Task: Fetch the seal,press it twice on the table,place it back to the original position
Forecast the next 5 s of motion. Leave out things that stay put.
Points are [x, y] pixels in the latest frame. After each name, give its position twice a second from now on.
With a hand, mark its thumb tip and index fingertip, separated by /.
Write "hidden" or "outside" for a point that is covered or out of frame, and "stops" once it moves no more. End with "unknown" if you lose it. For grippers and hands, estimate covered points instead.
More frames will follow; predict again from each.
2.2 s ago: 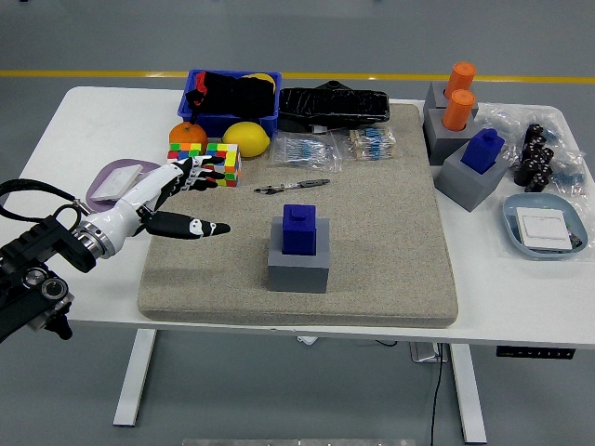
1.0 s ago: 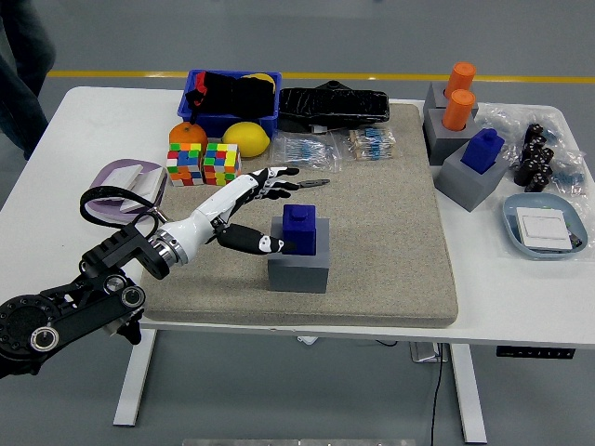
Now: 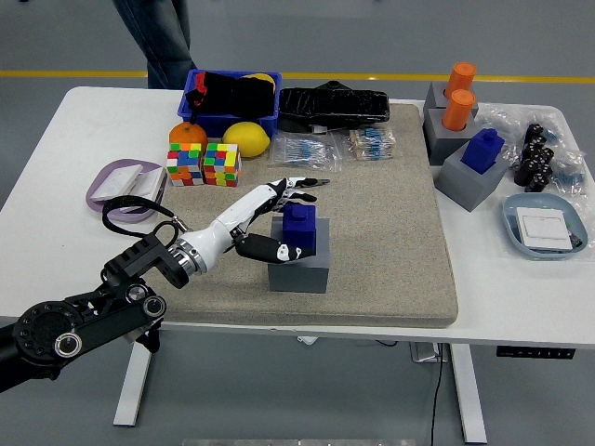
blue square seal: [299, 230] [299, 230] [302, 229] [303, 219] [302, 203] [244, 167] [218, 187] [209, 211] [206, 221] [211, 209] [240, 187]
white and black robot hand: [311, 253]/[316, 181] [309, 246]/[314, 183] [310, 240]/[316, 182] [312, 229]/[316, 171] [311, 214]/[313, 153] [254, 173]/[243, 118] [229, 190]/[217, 141] [219, 214]/[206, 169] [216, 224]/[204, 180] [221, 213]/[210, 169] [250, 194]/[240, 144]

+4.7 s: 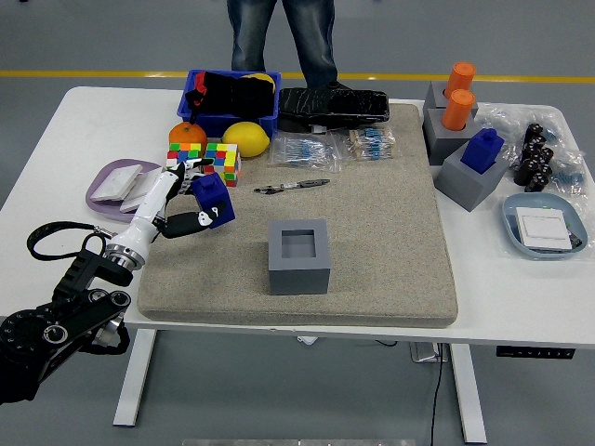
blue square seal: [214, 200] [258, 178] [295, 207] [297, 219] [301, 228] stops
white and black robot hand: [224, 204]/[213, 161] [267, 187]/[258, 133] [306, 216]/[305, 162] [308, 229]/[309, 175] [311, 238]/[315, 183] [309, 239]/[314, 185] stops

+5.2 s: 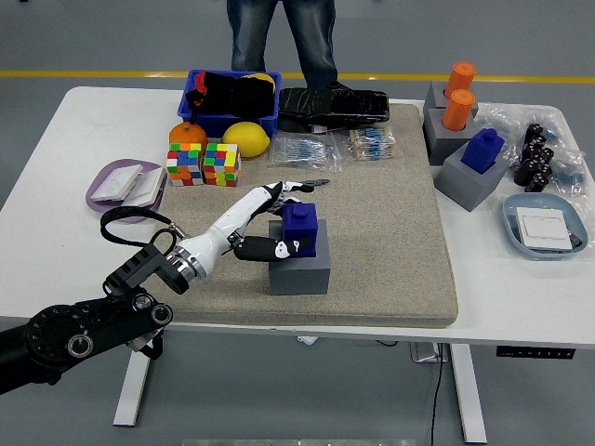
white and black robot hand: [310, 242]/[313, 189] [307, 242]/[311, 190] [308, 244]/[311, 190] [311, 245]/[315, 188] [313, 245]/[319, 186] [302, 232]/[305, 166] [260, 190]/[248, 118] [116, 111]/[81, 72] [70, 100]/[26, 64] [62, 91]/[18, 53] [63, 87]/[17, 48]

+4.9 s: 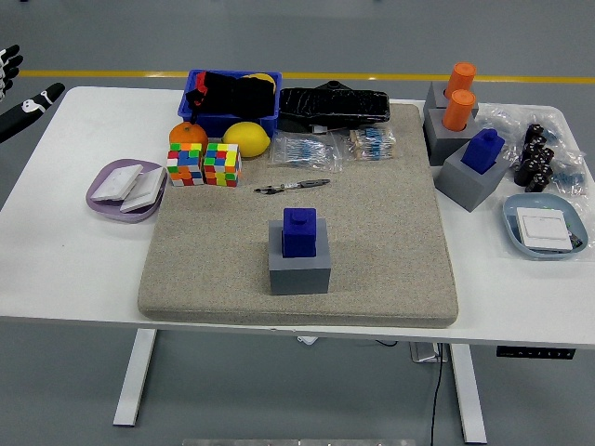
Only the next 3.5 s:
white and black robot hand: [63, 86]/[18, 47] [60, 88]/[15, 49] [66, 91]/[21, 51] [64, 88]/[20, 49] [70, 92]/[26, 52] [76, 97]/[33, 57] [79, 103]/[37, 63] [81, 108]/[39, 68]

